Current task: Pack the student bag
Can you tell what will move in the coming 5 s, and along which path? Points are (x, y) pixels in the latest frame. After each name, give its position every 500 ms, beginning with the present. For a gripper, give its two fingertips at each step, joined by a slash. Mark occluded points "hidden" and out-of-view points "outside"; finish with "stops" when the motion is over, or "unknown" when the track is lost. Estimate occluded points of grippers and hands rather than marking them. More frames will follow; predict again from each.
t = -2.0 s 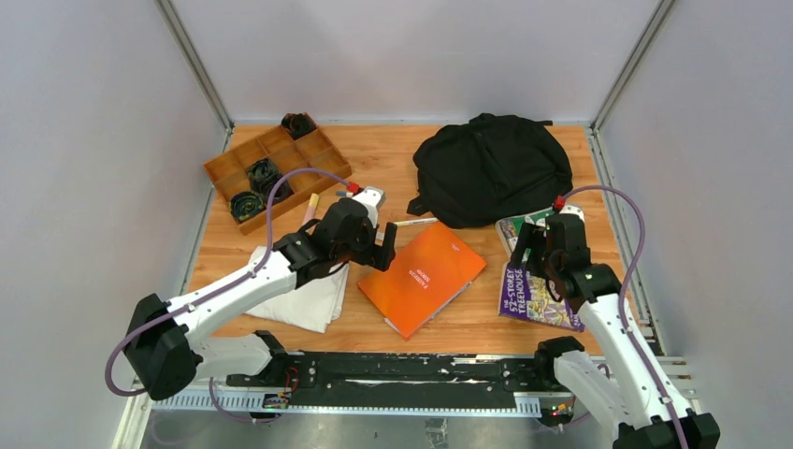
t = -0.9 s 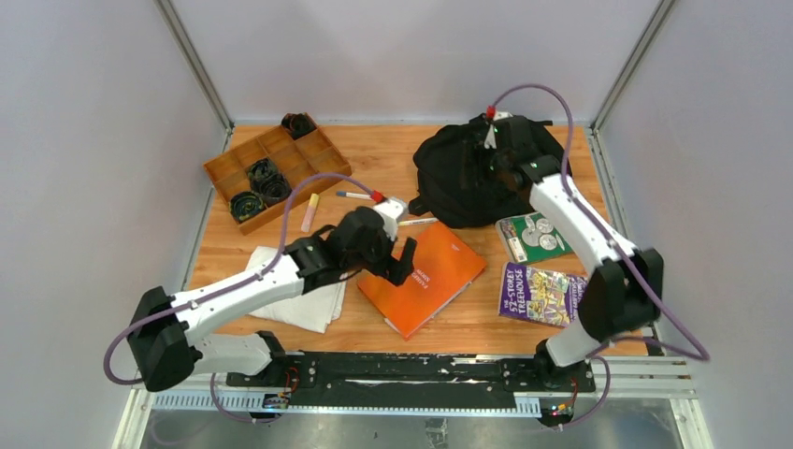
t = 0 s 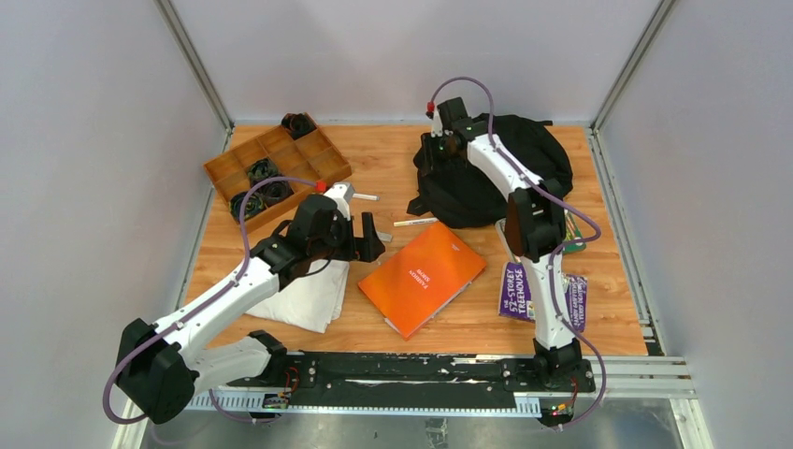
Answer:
black backpack: (491, 170) (483, 174) (474, 178) (471, 181) stops
orange book: (421, 279) (420, 286) (418, 294) (418, 298) stops
white and yellow pen: (415, 222) (414, 229) (413, 236) (413, 240) stops
robot's left gripper: (352, 244)/(384, 246) (354, 243)/(385, 246) (360, 232)/(391, 235) (395, 187)/(421, 186) (410, 168)/(429, 154) (423, 162)/(438, 140) (437, 144)/(438, 142) (441, 136)/(441, 136) (435, 141)/(439, 134) (373, 153)/(396, 147) (345, 244)/(370, 243)
robot's right gripper: (423, 174)/(433, 172) (431, 164)/(431, 164) (448, 137)/(448, 137) (461, 146)/(461, 146) (459, 155)/(459, 155) (456, 155)/(456, 155) (454, 157)/(455, 157) (454, 191)/(477, 185) (470, 155)/(470, 155) (472, 156)/(472, 156) (453, 184)/(464, 182)

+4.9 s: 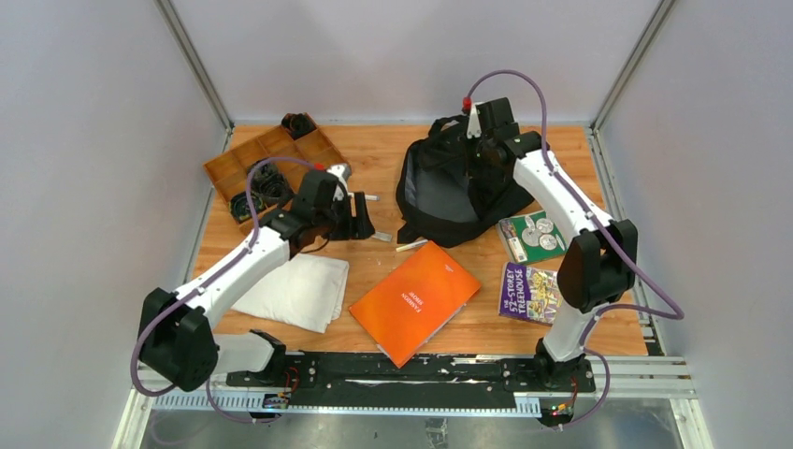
orange book: (414, 303) (414, 303) (414, 303) (414, 303) (414, 302) (416, 301) (438, 277) (445, 267) (441, 272) (432, 280) (430, 282)
robot's left gripper: (349, 230)/(373, 229) (338, 262)/(364, 263) (340, 290)/(365, 289) (348, 296)/(372, 292) (351, 296)/(374, 292) (357, 296)/(379, 294) (378, 260)/(396, 263) (402, 187)/(419, 205) (418, 163)/(425, 200) (435, 193)/(436, 226) (443, 220)/(445, 244)
robot's right gripper: (463, 173)/(465, 173) (460, 211)/(484, 207) (466, 292)/(487, 296) (467, 291)/(476, 298) (468, 284)/(472, 287) (471, 285)/(471, 285) (487, 247)/(487, 247) (482, 240)/(482, 240) (472, 242)/(472, 242) (466, 245)/(466, 245) (463, 246)/(463, 246)

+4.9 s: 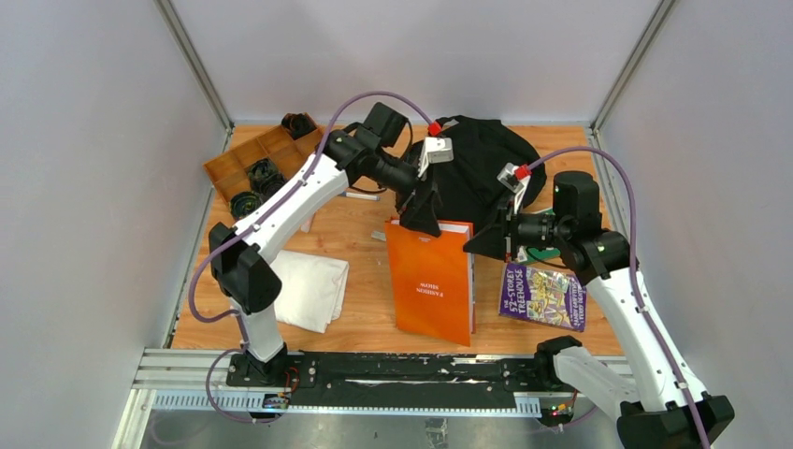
orange book: (430, 283) (430, 281) (424, 273) (414, 244) (404, 211) (414, 220) (444, 255) (443, 272) (439, 274) stops
robot's left gripper: (440, 208)/(441, 234) (447, 238)/(447, 250) (442, 241)/(442, 248) (416, 205)/(419, 210) (375, 168)/(383, 166) (392, 199)/(398, 210) (432, 255)/(433, 270) (438, 272)/(439, 287) (437, 275)/(437, 289) stops
robot's right gripper: (464, 246)/(464, 246) (462, 246)/(462, 246) (457, 243)/(465, 233) (482, 232)/(501, 222) (486, 218)/(505, 218) (493, 215)/(513, 227) (481, 243)/(495, 268) (480, 266)/(490, 299) (483, 263)/(485, 298) (486, 259)/(482, 294) (487, 256)/(481, 286)

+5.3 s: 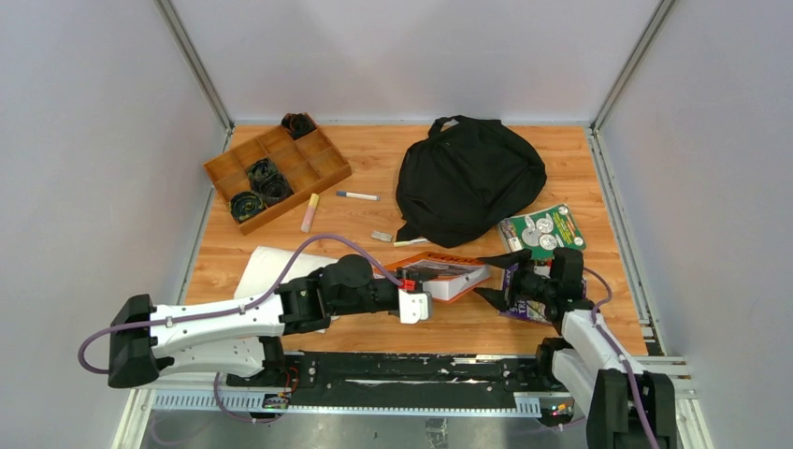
orange book: (436, 275) (434, 292) (438, 293) (445, 244) (437, 206) (416, 198) (391, 202) (353, 186) (332, 193) (339, 207) (345, 209)
robot's left gripper: (437, 280)/(438, 294) (424, 263)/(438, 306) (371, 268)/(401, 283) (336, 242)/(369, 241) (362, 253)/(376, 240) (372, 238)/(374, 225) (378, 229)/(378, 218) (330, 207)/(331, 203) (313, 216)/(318, 212) (324, 220)/(328, 216) (327, 222)/(331, 218)
robot's right gripper: (477, 260)/(474, 287) (471, 268)/(471, 277) (474, 276)/(475, 281) (489, 212)/(491, 214) (494, 178)/(494, 184) (457, 176)/(456, 181) (435, 180)/(434, 186) (439, 174)/(454, 186) (424, 216)/(444, 204) (428, 204)/(442, 195) (422, 206)/(439, 194)

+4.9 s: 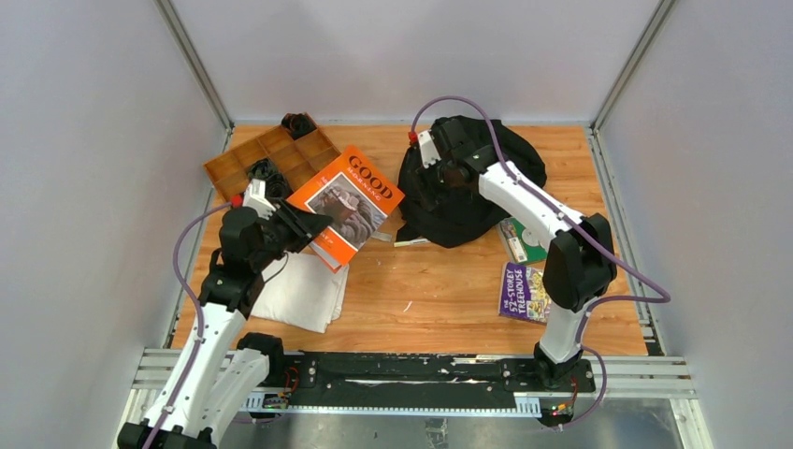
black backpack: (470, 180) (470, 181) (459, 190) (450, 197) stops
orange book: (344, 208) (348, 210) (370, 201) (386, 195) (407, 195) (424, 192) (441, 189) (448, 191) (443, 194) stops
white and yellow pen: (413, 242) (413, 242) (408, 250) (396, 269) stops
robot's left gripper: (326, 221)/(330, 217) (329, 222)/(333, 218) (346, 213)/(349, 209) (367, 201)/(369, 195) (385, 207)/(388, 202) (405, 202)/(408, 197) (434, 190)/(437, 185) (440, 200)/(447, 187) (426, 205)/(444, 190) (407, 214)/(430, 204) (416, 210)/(432, 203)
robot's right gripper: (422, 205)/(440, 194) (427, 200)/(430, 198) (439, 170)/(439, 170) (435, 158)/(435, 158) (437, 157)/(437, 157) (438, 156)/(438, 156) (429, 164)/(429, 164) (427, 167)/(427, 167) (438, 170)/(438, 170) (446, 169)/(446, 169) (445, 170)/(445, 170)

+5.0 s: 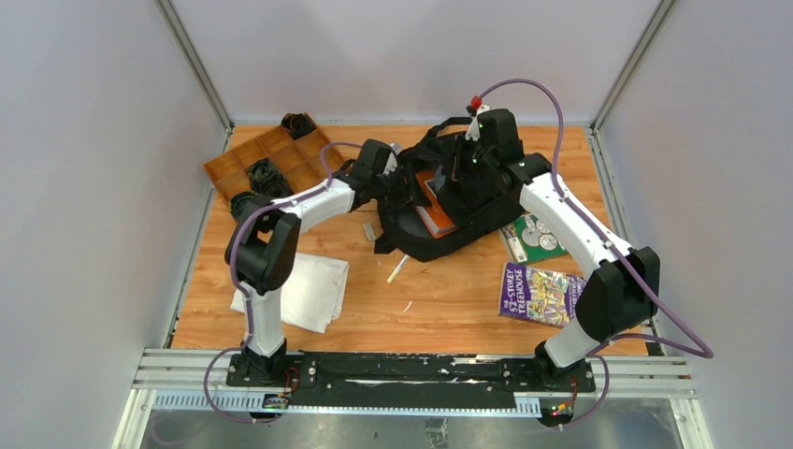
purple paperback book: (543, 296) (543, 296) (543, 296) (543, 296) (543, 296) (543, 297) (544, 298) (506, 290) (486, 287) (462, 291) (449, 295)
robot's left gripper: (416, 210)/(431, 203) (397, 208)/(423, 203) (363, 204)/(391, 207) (404, 228)/(428, 240) (399, 223)/(425, 234) (396, 229)/(422, 239) (397, 230)/(423, 240) (393, 233)/(420, 244) (390, 240)/(416, 250) (393, 234)/(420, 244) (395, 225)/(422, 235)
robot's right gripper: (445, 170)/(445, 170) (445, 175)/(445, 175) (455, 180)/(482, 178) (548, 244)/(569, 261) (507, 269)/(532, 273) (498, 266)/(524, 268) (510, 276)/(510, 277) (469, 269)/(469, 269) (484, 247)/(506, 255) (492, 297)/(515, 309) (455, 313)/(480, 312)

